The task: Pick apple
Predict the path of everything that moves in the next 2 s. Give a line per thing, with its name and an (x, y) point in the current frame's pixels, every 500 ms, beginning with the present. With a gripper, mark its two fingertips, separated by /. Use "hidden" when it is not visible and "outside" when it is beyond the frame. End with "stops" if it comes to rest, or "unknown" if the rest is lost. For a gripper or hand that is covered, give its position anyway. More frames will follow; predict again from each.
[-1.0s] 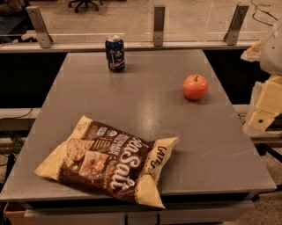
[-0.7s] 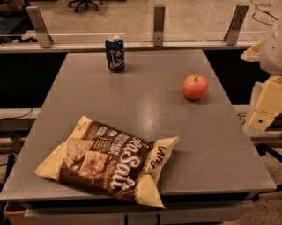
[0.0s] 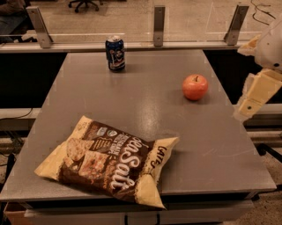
robot gripper: (238, 118)/(238, 51) (222, 110)/(228, 54) (205, 102)/(218, 58) (195, 100)/(207, 65) (188, 93)/(194, 75)

